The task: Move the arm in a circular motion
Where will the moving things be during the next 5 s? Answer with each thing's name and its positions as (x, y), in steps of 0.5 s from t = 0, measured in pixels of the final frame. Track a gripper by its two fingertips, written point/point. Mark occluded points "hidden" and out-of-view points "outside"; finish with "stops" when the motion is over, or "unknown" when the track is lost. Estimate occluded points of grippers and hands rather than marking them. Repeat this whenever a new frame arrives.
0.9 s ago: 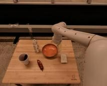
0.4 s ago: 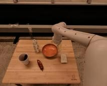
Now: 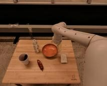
robot's right gripper: (59, 51)/(50, 44) (59, 51)/(50, 44) (59, 51)/(50, 45) (59, 51)/(50, 44) (56, 45)/(48, 40) (50, 43)/(40, 39) (44, 47)/(32, 43) (44, 52)/(31, 49) (53, 56)/(40, 50) (63, 53)/(53, 46) (68, 48)/(59, 41)

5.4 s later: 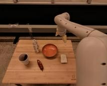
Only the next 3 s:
robot's right gripper: (64, 43)/(56, 37) (57, 39)/(49, 34) (49, 39)/(39, 35) (41, 43)/(29, 42) (36, 50)/(22, 53) (39, 55)/(24, 58) (52, 56)/(39, 55)

